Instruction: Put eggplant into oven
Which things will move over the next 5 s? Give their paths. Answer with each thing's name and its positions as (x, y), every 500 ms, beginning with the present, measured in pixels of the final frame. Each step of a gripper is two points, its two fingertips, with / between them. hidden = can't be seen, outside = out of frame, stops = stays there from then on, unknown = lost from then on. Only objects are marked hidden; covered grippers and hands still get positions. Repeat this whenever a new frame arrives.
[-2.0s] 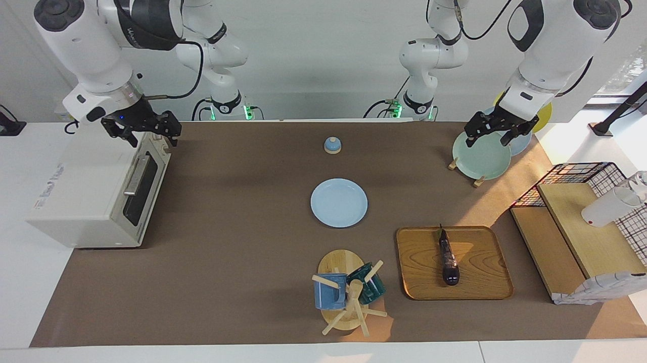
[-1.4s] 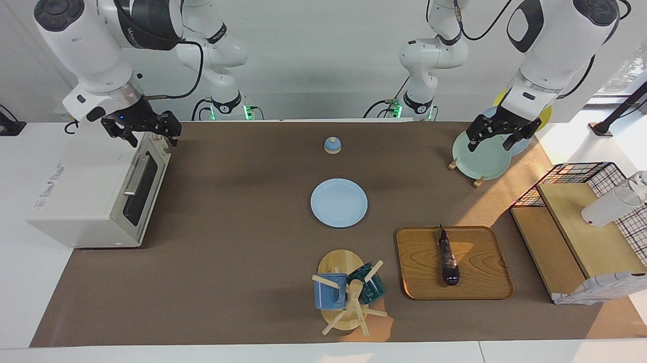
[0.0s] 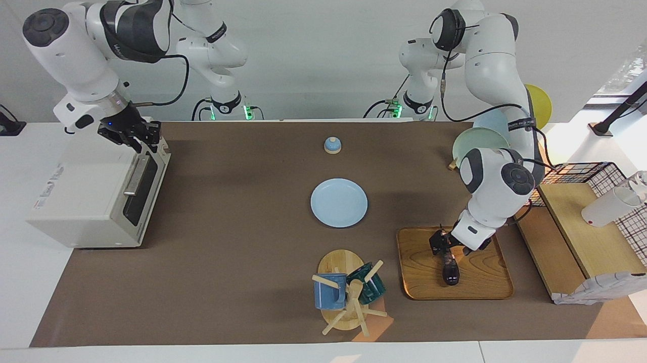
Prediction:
dark purple eggplant: (449, 261) (449, 261) (448, 261) (438, 247) (393, 212) (350, 196) (343, 197) stops
oven door with glass window: (144, 192) (144, 192) (144, 192) (144, 192) (148, 194) (156, 196) (167, 200) (173, 204) stops
robot's left gripper: (437, 253)/(466, 254) (434, 255)/(463, 258) (439, 257)/(454, 259) (436, 244)/(446, 245) (384, 201)/(393, 203) (338, 193)/(346, 194) (338, 194)/(349, 195) (345, 193)/(372, 196) (398, 194)/(428, 195) (452, 188)/(483, 189) (458, 160)/(489, 161)
robot's right gripper: (139, 151)/(155, 150) (136, 169)/(136, 169) (131, 174)/(131, 174) (136, 175)/(137, 175) (155, 178)/(155, 178) (174, 188)/(175, 188) (194, 200)/(194, 200) (203, 209)/(203, 209) (217, 212)/(218, 212) (274, 199)/(286, 197) (340, 178)/(365, 177)

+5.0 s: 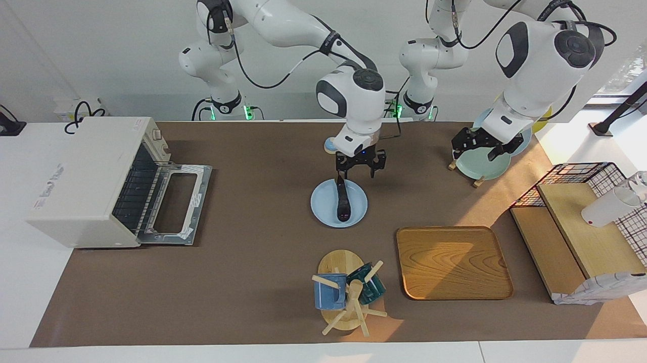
dark purple eggplant: (343, 200) (343, 200) (343, 200) (337, 196) (305, 200) (214, 195) (161, 195) (138, 194) (147, 193) stops
light blue plate: (339, 203) (339, 203) (339, 203) (334, 198) (302, 201) (211, 190) (163, 189) (140, 190) stops
robot's left gripper: (458, 157)/(490, 158) (460, 144)/(492, 145) (466, 146)/(499, 147) (467, 142)/(500, 143) (466, 140)/(499, 140) (466, 137)/(499, 137) (467, 137)/(500, 137) (472, 137)/(504, 137) stops
robot's right gripper: (345, 179)/(370, 178) (357, 192)/(376, 192) (359, 195)/(373, 194) (360, 197)/(362, 197) (326, 197)/(327, 197) (230, 185)/(231, 185) (174, 183)/(175, 183) (167, 182)/(170, 182) (170, 184)/(181, 182) (206, 200)/(206, 200) (210, 206)/(210, 206)

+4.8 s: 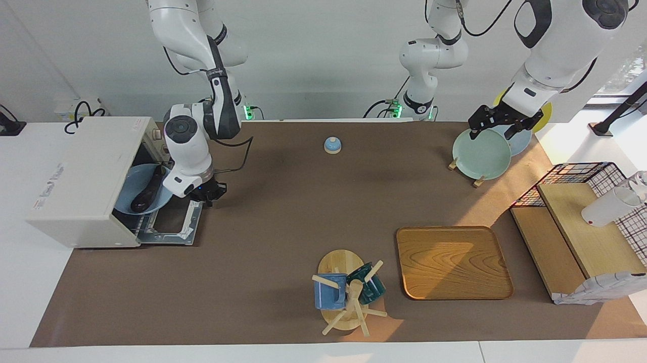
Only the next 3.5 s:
dark purple eggplant: (148, 193) (148, 193) (148, 193) (133, 190) hidden hidden hidden hidden
light blue plate: (144, 190) (144, 190) (144, 190) (132, 188) (121, 188) stops
oven door with glass window: (175, 205) (175, 205) (174, 204) (157, 197) (145, 193) stops
robot's right gripper: (209, 205)/(209, 205) (209, 206)/(209, 206) (205, 206)/(205, 206) (179, 190)/(180, 190) (147, 174)/(147, 174) (142, 161)/(153, 159) (127, 142)/(165, 139) (133, 144)/(171, 141)

